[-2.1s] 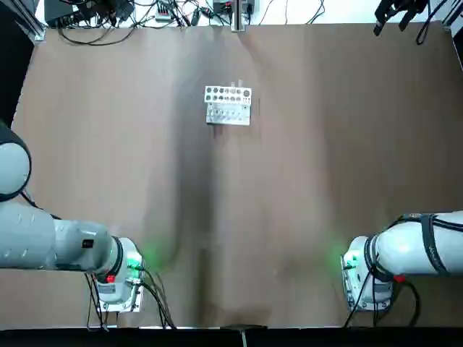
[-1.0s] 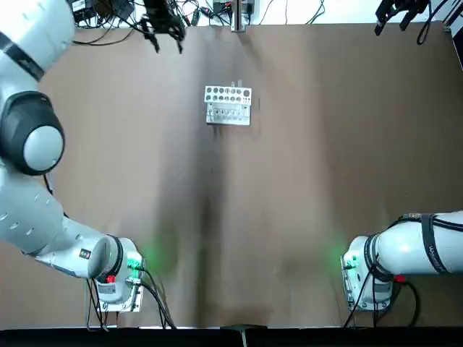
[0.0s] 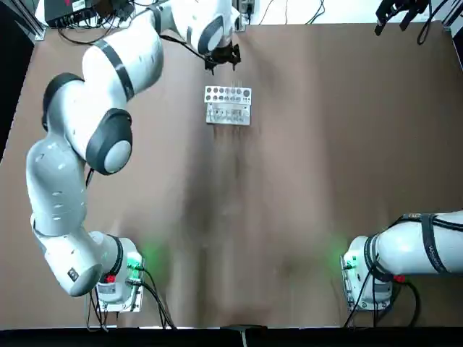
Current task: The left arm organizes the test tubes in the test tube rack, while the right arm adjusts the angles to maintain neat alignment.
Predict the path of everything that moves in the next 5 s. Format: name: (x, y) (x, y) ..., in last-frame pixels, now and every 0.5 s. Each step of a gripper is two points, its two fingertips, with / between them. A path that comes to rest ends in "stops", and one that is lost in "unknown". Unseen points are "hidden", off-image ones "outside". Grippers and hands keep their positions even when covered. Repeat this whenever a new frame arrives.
left gripper: (213, 75)/(234, 71) (216, 82)/(235, 78) (219, 88)/(235, 85) (221, 94)/(236, 92) (223, 97)/(236, 95) (223, 99)/(234, 97) stops

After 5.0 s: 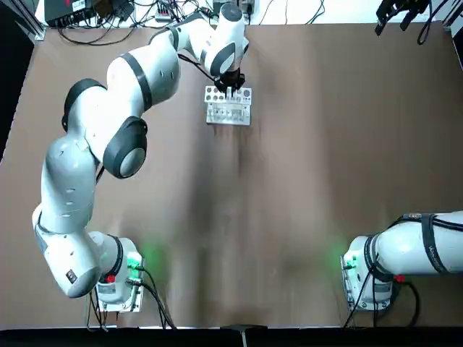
clear test tube: (229, 104) (229, 104) (229, 104) (229, 104) (229, 101) (229, 100) (229, 99) (229, 99) (228, 96) (228, 91) (227, 85)
left gripper: (226, 98)/(232, 97) (226, 98)/(231, 97) (226, 98)/(231, 97) (226, 97)/(231, 97) (226, 96)/(231, 95) (226, 94)/(231, 94) (226, 94)/(231, 93) (226, 93)/(231, 93) (226, 91)/(231, 90) (225, 85)/(230, 85) (224, 81)/(229, 80)

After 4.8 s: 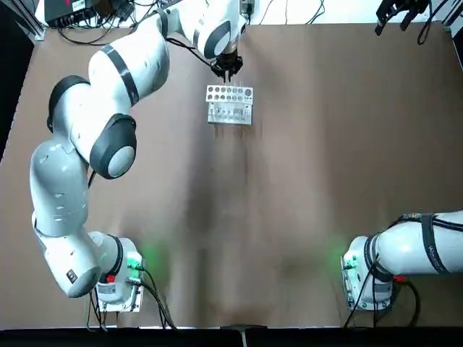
clear test tube: (227, 87) (226, 82) (225, 77) (226, 74) (227, 72) (227, 73) (228, 74) (227, 77) (227, 80) (228, 86) (228, 92)
left gripper: (224, 82)/(229, 82) (223, 78)/(228, 77) (222, 73)/(228, 72) (222, 70)/(228, 69) (223, 68)/(229, 67) (224, 68)/(229, 67) (224, 69)/(229, 68) (224, 72)/(229, 71) (224, 74)/(229, 73) (222, 75)/(232, 73) (220, 76)/(234, 74)

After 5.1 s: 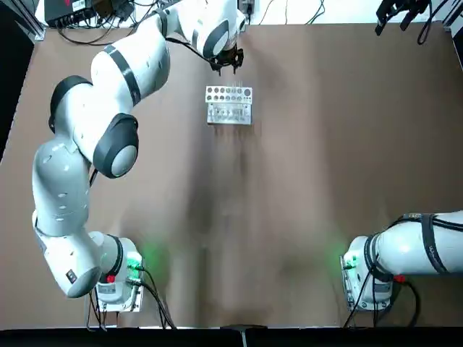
left gripper: (220, 76)/(234, 74) (205, 58)/(227, 56) (165, 34)/(189, 36) (123, 26)/(145, 30) (74, 25)/(91, 28) (53, 24)/(70, 27) (65, 24)/(86, 26) (79, 24)/(102, 26) (86, 25)/(110, 27) stops
right gripper: (378, 35)/(402, 30) (371, 42)/(395, 37) (332, 70)/(351, 62) (290, 83)/(305, 78) (265, 84)/(273, 80) (248, 81)/(252, 78) (241, 73)/(244, 71) (236, 71)/(239, 70) (233, 75)/(237, 73) (231, 78)/(235, 77) (230, 81)/(233, 79)

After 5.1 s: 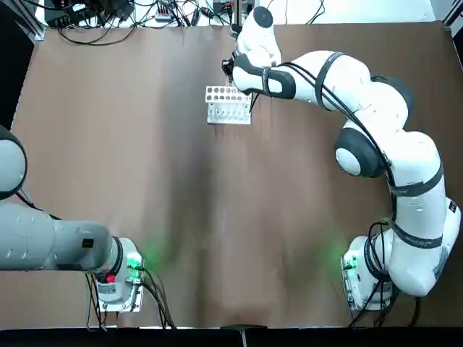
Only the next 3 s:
right gripper: (229, 82)/(233, 80) (229, 78)/(233, 76) (235, 69)/(238, 67) (263, 53)/(267, 52) (317, 34)/(321, 33) (362, 25)/(366, 25) (375, 30)/(381, 30)

